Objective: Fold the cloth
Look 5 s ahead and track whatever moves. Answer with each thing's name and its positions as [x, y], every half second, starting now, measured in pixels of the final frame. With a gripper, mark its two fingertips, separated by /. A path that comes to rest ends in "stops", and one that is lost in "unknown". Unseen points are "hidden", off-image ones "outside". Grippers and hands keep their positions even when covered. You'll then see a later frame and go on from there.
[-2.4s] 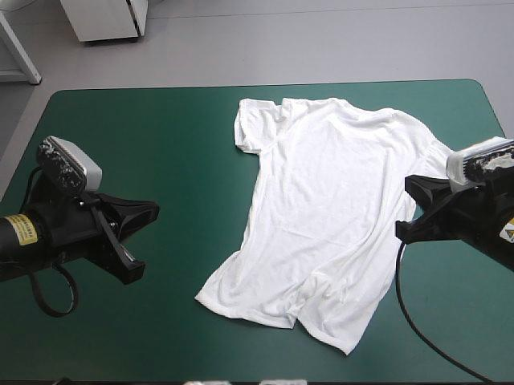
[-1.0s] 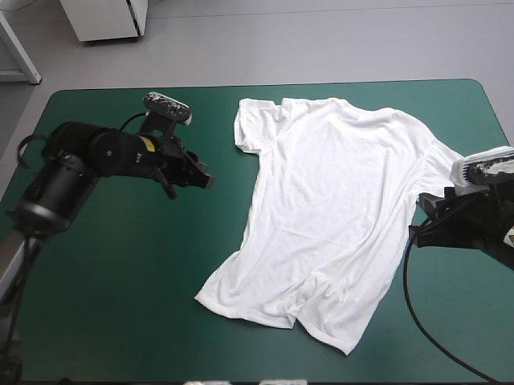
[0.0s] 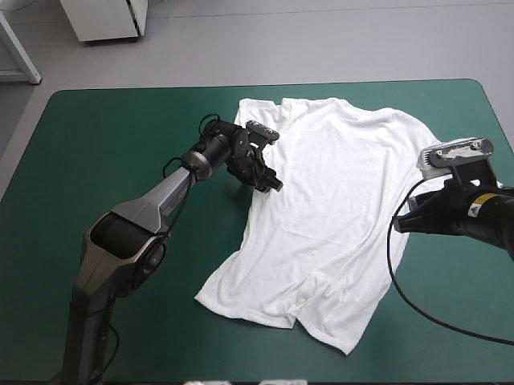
white T-shirt: [329, 209] [329, 209] [328, 209] [328, 209] [327, 209] [323, 213] [315, 210] [297, 195] [281, 182] [284, 172] [274, 103]
left gripper: [274, 172]/[263, 191] [265, 181]/[262, 185] [268, 181]/[265, 185] [269, 182]/[265, 186] [269, 182]/[266, 186] [258, 176]/[255, 180] [231, 143]/[228, 147] [195, 115]/[192, 120] [169, 108]/[167, 114] [177, 97]/[175, 102] [187, 36]/[185, 42]
right gripper: [408, 199]/[410, 219] [411, 208]/[416, 236] [404, 201]/[402, 224] [399, 200]/[398, 216] [395, 200]/[395, 208] [401, 198]/[401, 203] [414, 172]/[414, 176] [411, 138]/[412, 144] [397, 117]/[398, 123] [382, 90]/[383, 96] [365, 43]/[366, 49]

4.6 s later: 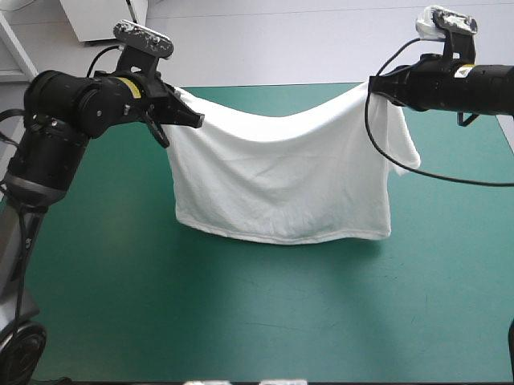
white T-shirt: [285, 168] [273, 100] [281, 157] [275, 202] [281, 227] [283, 233] stops
left gripper: [180, 93]/[177, 99] [187, 36]/[185, 42] [182, 146]/[179, 150] [190, 234]/[187, 238] [186, 274]/[182, 279] [187, 262]/[171, 286] [180, 222]/[167, 254] [189, 215]/[180, 236] [198, 208]/[194, 219] stops
right gripper: [380, 85]/[381, 91] [364, 43]/[364, 49] [357, 121]/[358, 127] [355, 226]/[357, 231] [372, 265]/[373, 271] [368, 255]/[375, 275] [404, 215]/[413, 240] [395, 206]/[402, 230] [386, 198]/[391, 221] [388, 204]/[389, 209] [382, 206]/[383, 211]

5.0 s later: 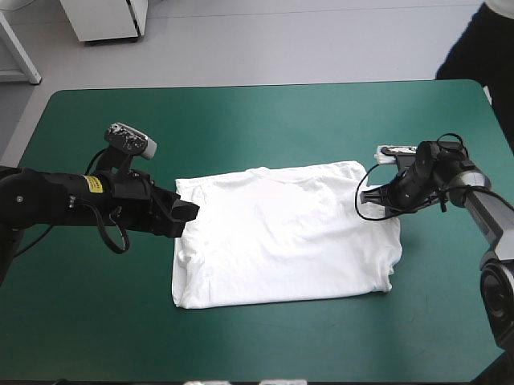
left gripper: [199, 207]/[196, 216] [199, 207]/[196, 216] [183, 211]/[179, 222] [166, 216]/[161, 229] [165, 276]/[151, 306] [197, 273]/[181, 299] [195, 287]/[187, 299] [187, 292]/[183, 297] [179, 290]/[175, 294] stops
right gripper: [385, 205]/[386, 210] [338, 215]/[340, 219] [347, 196]/[354, 210] [357, 177]/[370, 201] [393, 215]/[408, 246] [397, 235]/[412, 267] [395, 244]/[410, 275] [387, 253]/[401, 283] [376, 263]/[387, 289] [371, 273]/[378, 291] [365, 283]/[369, 293]

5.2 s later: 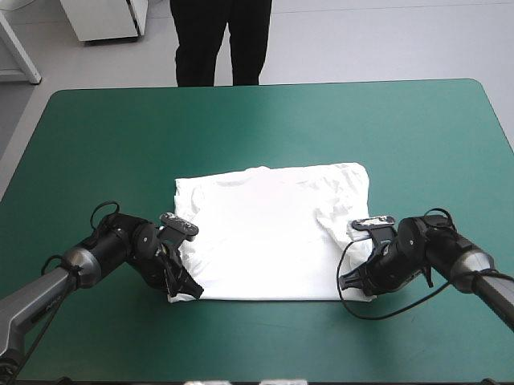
white T-shirt: [274, 235] [272, 242] [274, 231] [279, 211] [278, 217] stops
left gripper: [180, 290]/[176, 295] [177, 293]/[173, 298] [179, 253]/[176, 259] [181, 209]/[178, 214] [191, 203]/[186, 211] [195, 202]/[183, 220] [201, 210]/[192, 224] [231, 214]/[227, 222] [264, 215]/[261, 220] [275, 214]/[272, 219] [277, 221]/[274, 225]
right gripper: [363, 288]/[365, 294] [372, 275]/[373, 280] [372, 237]/[373, 242] [361, 197]/[363, 202] [344, 182]/[347, 191] [346, 175]/[355, 198] [380, 177]/[389, 206] [398, 177]/[405, 207] [393, 170]/[397, 197] [385, 168]/[385, 188] [376, 174]/[376, 193]

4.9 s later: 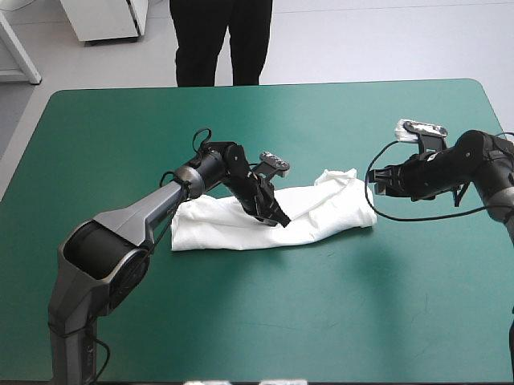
white T-shirt: [278, 217] [276, 216] [273, 216] [271, 215] [271, 209] [271, 207] [250, 211] [236, 217] stops
left gripper: [277, 221]/[274, 225] [277, 221]/[274, 225] [278, 221]/[274, 225] [278, 221]/[275, 225] [278, 221]/[275, 225] [268, 217]/[264, 221] [163, 125]/[159, 135] [143, 120]/[140, 132] [140, 121]/[137, 133] [137, 123]/[135, 134] [141, 130]/[139, 141]
right gripper: [377, 172]/[377, 192] [367, 183]/[367, 199] [356, 194]/[357, 205] [348, 200]/[349, 206] [352, 184]/[353, 190] [353, 181]/[354, 187] [294, 178]/[296, 184] [240, 199]/[241, 205] [247, 186]/[250, 198] [285, 164]/[288, 185] [301, 188]/[305, 208]

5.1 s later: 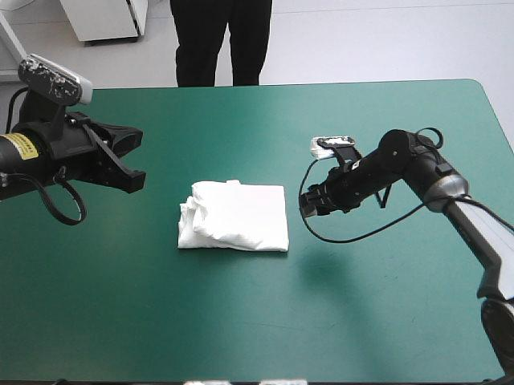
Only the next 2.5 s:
white T-shirt: [234, 217] [234, 217] [234, 217] [235, 217] [294, 207] [413, 211]
left gripper: [143, 132]/[141, 144] [144, 132]/[141, 144] [151, 133]/[149, 145] [155, 135]/[153, 146] [153, 138]/[151, 149] [153, 139]/[151, 150]
right gripper: [303, 197]/[307, 216] [284, 204]/[281, 224] [276, 209]/[274, 225] [272, 214]/[272, 223] [331, 206]/[334, 211] [453, 223]/[454, 229]

